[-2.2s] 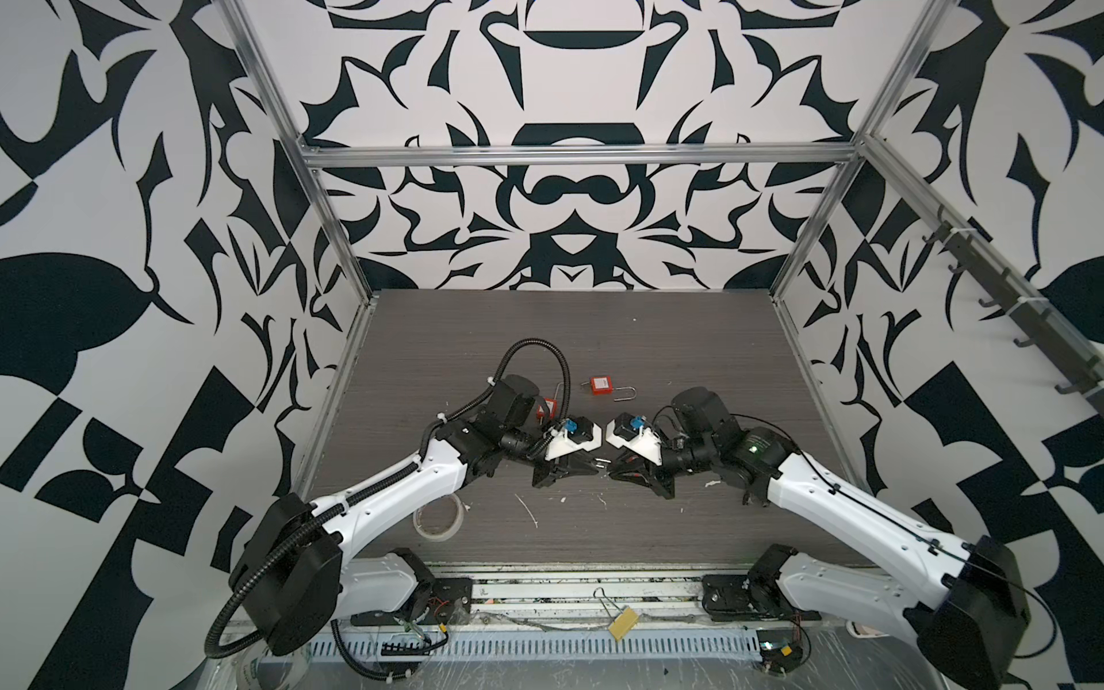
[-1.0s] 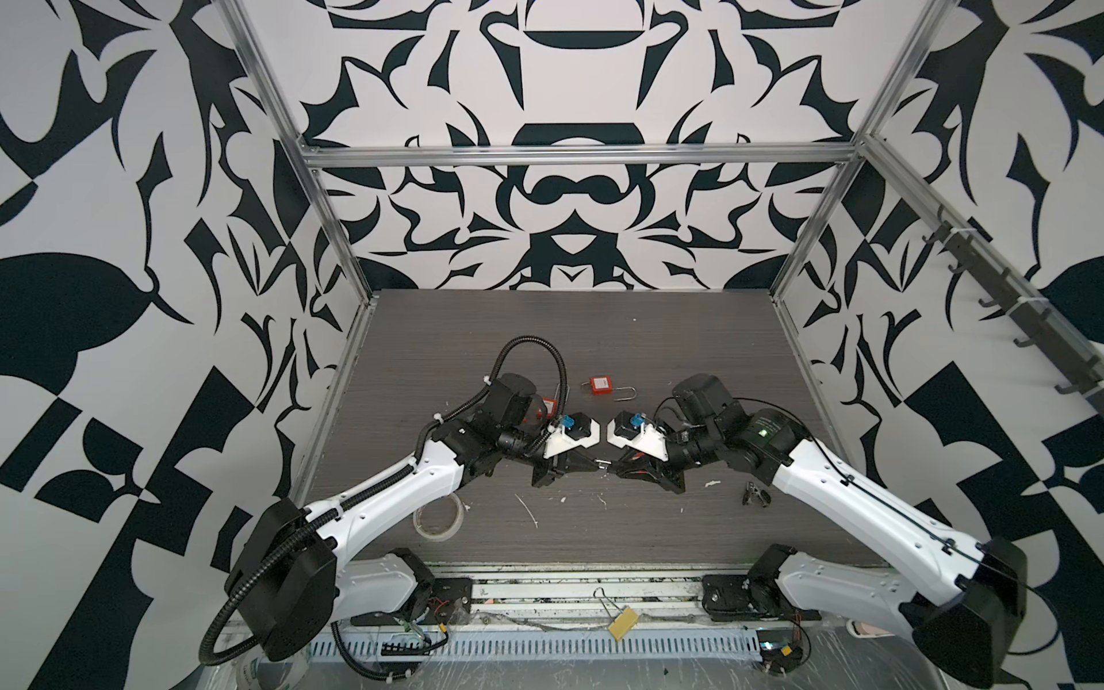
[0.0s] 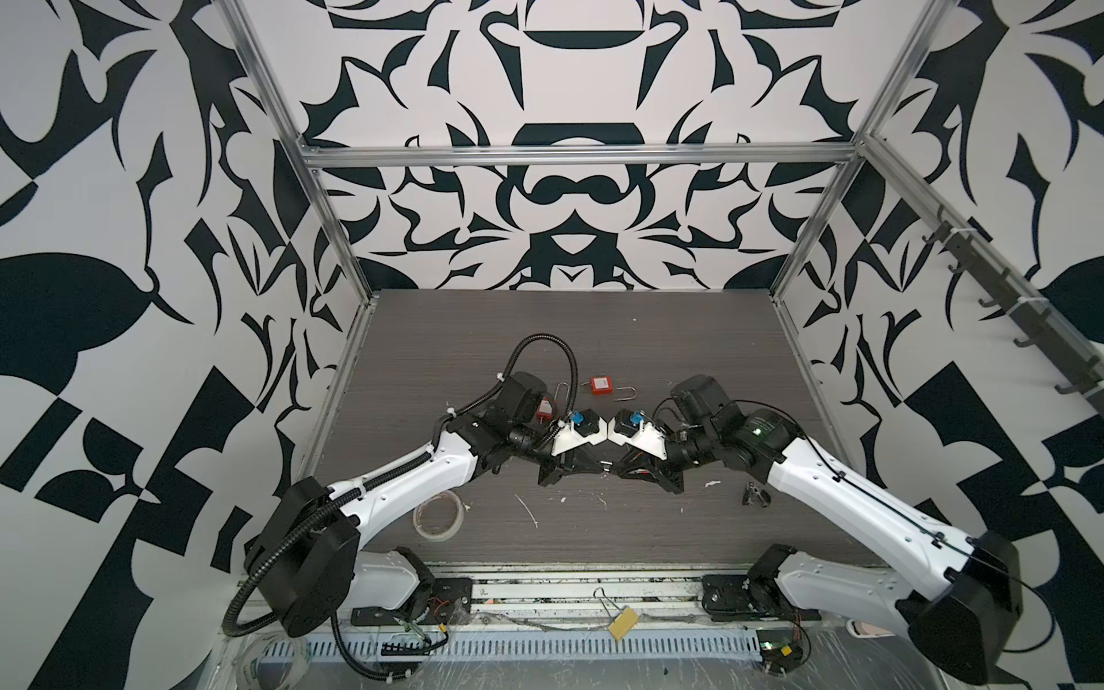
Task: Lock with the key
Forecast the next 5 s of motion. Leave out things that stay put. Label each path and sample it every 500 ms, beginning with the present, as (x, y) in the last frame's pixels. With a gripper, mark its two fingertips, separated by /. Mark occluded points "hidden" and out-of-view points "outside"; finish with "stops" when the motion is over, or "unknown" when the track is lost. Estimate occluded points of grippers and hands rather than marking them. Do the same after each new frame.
robot's right gripper: (617, 474)/(618, 469) (617, 471)/(617, 467) (617, 483)/(617, 478) (616, 488)/(616, 483) (616, 484)/(616, 479) (618, 471)/(620, 452) (615, 479)/(615, 469) (614, 479)/(615, 473) (612, 476)/(612, 470) (613, 475)/(614, 465) (639, 473)/(643, 456)

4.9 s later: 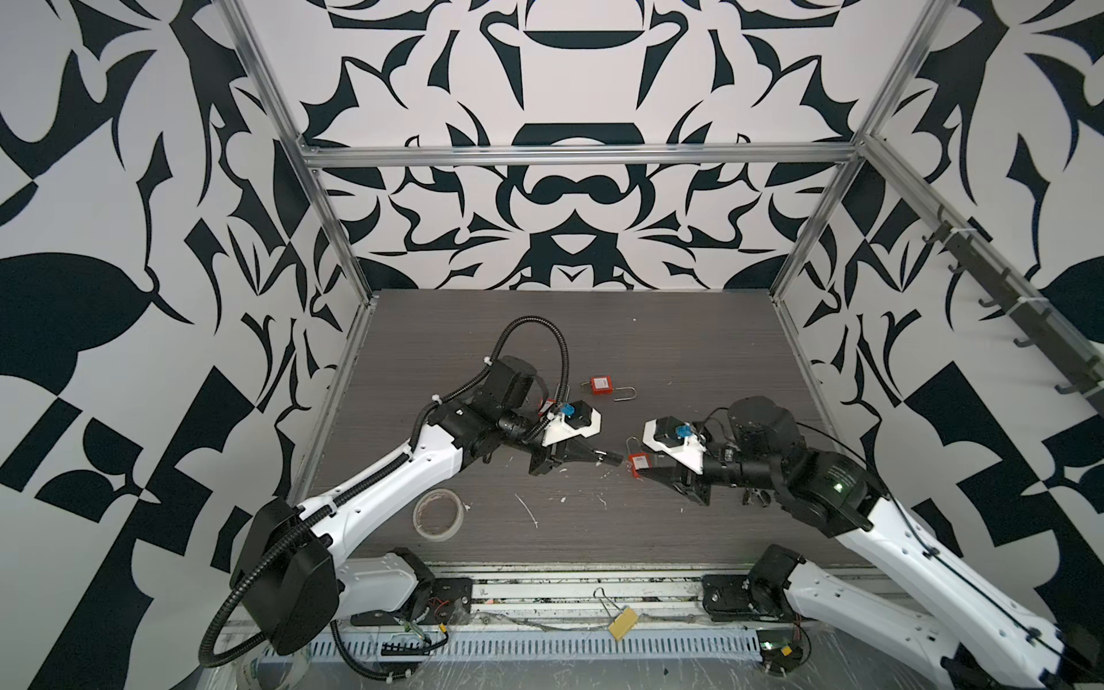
small black padlock: (611, 457) (610, 462) (609, 468) (610, 469) (611, 470) (608, 470) (603, 468) stops
robot's right gripper: (637, 470)/(640, 450) (629, 471)/(631, 462) (627, 469)/(628, 464) (631, 471)/(633, 459) (626, 481)/(627, 471) (627, 478)/(627, 478) (638, 486)/(638, 486) (653, 461)/(653, 461) (666, 447)/(666, 447) stops

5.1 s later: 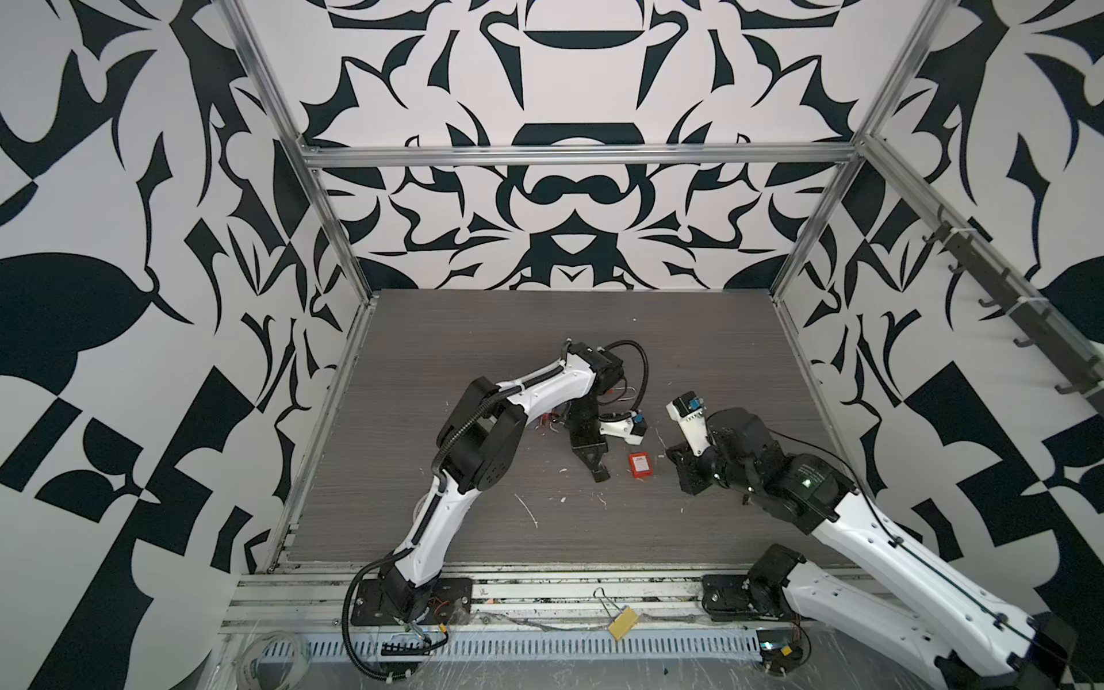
robot's left gripper: (593, 466)/(593, 468) (599, 447)/(602, 461) (583, 387)/(598, 418) (543, 376)/(580, 399) (514, 379)/(556, 392) (513, 382)/(555, 393) (513, 382)/(555, 394) (493, 383)/(534, 391) stops
robot's right gripper: (668, 453)/(668, 453) (668, 453)/(668, 453) (661, 459)/(661, 459) (628, 460)/(628, 460) (618, 463)/(618, 463) (611, 467)/(619, 464) (609, 462)/(621, 456) (566, 435)/(581, 419) stops

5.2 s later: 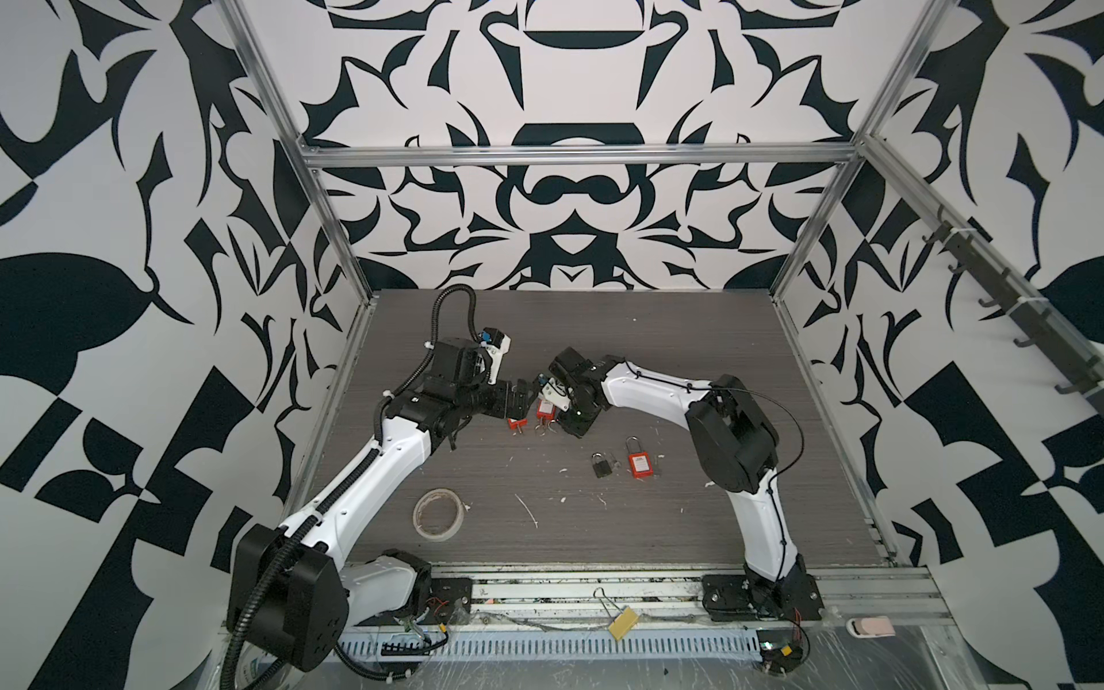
small black padlock: (571, 424) (574, 426) (577, 428) (581, 429) (583, 430) (584, 431) (596, 442) stops
robot's left gripper: (497, 383)/(536, 391) (501, 388)/(537, 400) (542, 414)/(557, 423) (559, 426)/(567, 432) (569, 429)/(572, 432) (572, 431)/(572, 432) (575, 425)/(576, 426) (580, 429)/(580, 431) stops
robot's right gripper: (569, 430)/(575, 420) (575, 436)/(580, 425) (589, 428)/(592, 415) (588, 433)/(591, 419) (587, 434)/(590, 420) (587, 435)/(591, 417) (595, 445)/(600, 419) (592, 445)/(594, 435) (597, 455)/(601, 429) (600, 443)/(601, 433) (597, 451)/(598, 444)

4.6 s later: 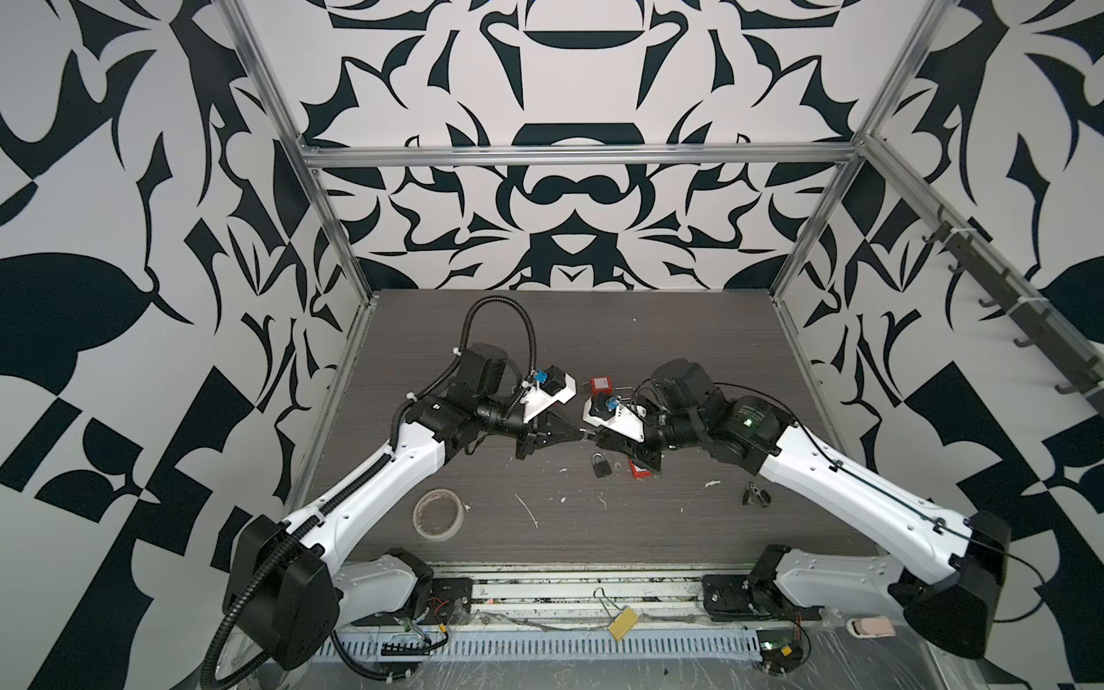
robot's right gripper: (599, 444)/(600, 436) (597, 452)/(598, 446) (598, 458)/(599, 451) (599, 459)/(599, 453) (598, 456)/(599, 450) (595, 450)/(597, 432) (621, 452)/(623, 439) (612, 452)/(613, 445) (617, 453)/(619, 440) (610, 457)/(611, 449) (610, 454)/(610, 454)

